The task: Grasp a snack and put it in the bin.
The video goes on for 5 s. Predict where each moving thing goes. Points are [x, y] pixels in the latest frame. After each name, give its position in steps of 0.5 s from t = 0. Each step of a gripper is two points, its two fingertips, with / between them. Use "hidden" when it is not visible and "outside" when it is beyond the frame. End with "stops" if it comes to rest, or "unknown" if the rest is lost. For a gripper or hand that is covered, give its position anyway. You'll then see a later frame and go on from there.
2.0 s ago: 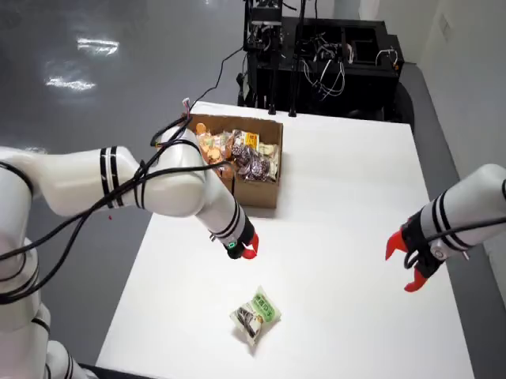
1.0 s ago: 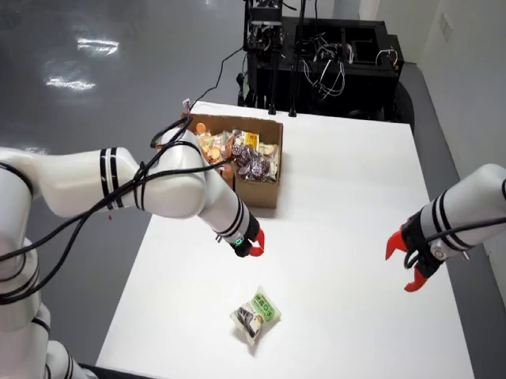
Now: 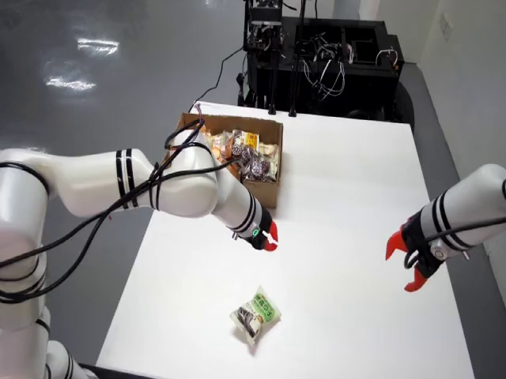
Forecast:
left gripper: [277, 246]/[277, 242] [267, 269]/[271, 267] [263, 290]/[267, 287] [262, 306]/[266, 301] [260, 313]/[264, 309] [259, 321]/[263, 316] [258, 327]/[261, 319] [258, 328]/[261, 318] [258, 330]/[260, 316] [254, 325]/[255, 314] [252, 321]/[254, 311]

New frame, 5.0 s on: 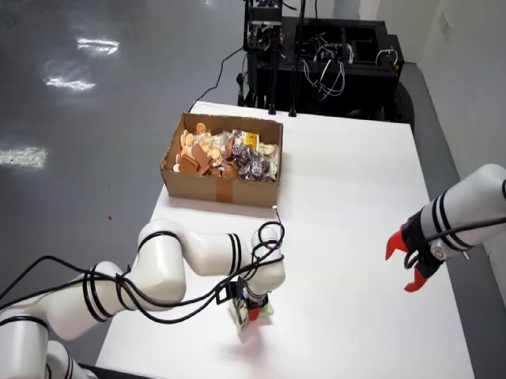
green and white snack packet: [248, 308] [255, 291] [253, 254] [252, 218] [250, 185] [248, 159] [246, 134] [246, 170] stops
left gripper: [252, 321]/[254, 311] [258, 303]/[259, 295] [257, 264]/[257, 256] [255, 228]/[255, 220] [252, 194]/[253, 187] [249, 166]/[249, 159] [247, 139]/[244, 133] [242, 150]/[237, 137] [241, 149]/[237, 139] [243, 154]/[240, 146] [250, 159]/[248, 153]

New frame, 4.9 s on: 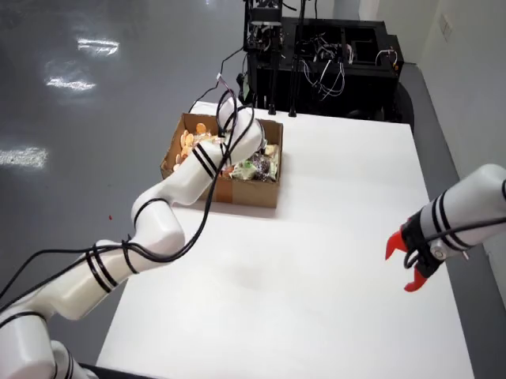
left gripper: [248, 157]/[246, 151] [259, 168]/[258, 163] [269, 201]/[269, 197] [278, 236]/[279, 232] [283, 274]/[284, 271] [285, 293]/[287, 290] [286, 286]/[288, 283] [287, 279]/[289, 276] [287, 275]/[289, 272] [286, 270]/[288, 267] [285, 267]/[287, 264]

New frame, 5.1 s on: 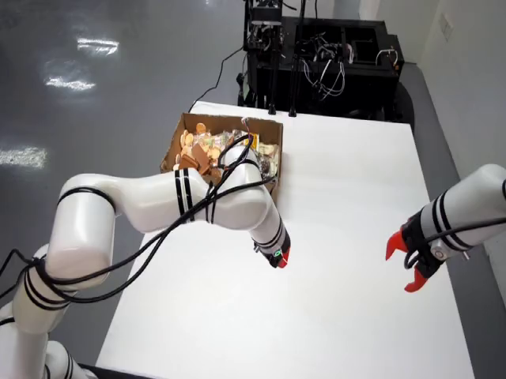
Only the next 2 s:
left gripper: [285, 266]/[287, 263] [283, 260]/[285, 257] [282, 255]/[284, 252] [282, 258]/[285, 254] [283, 260]/[285, 257]

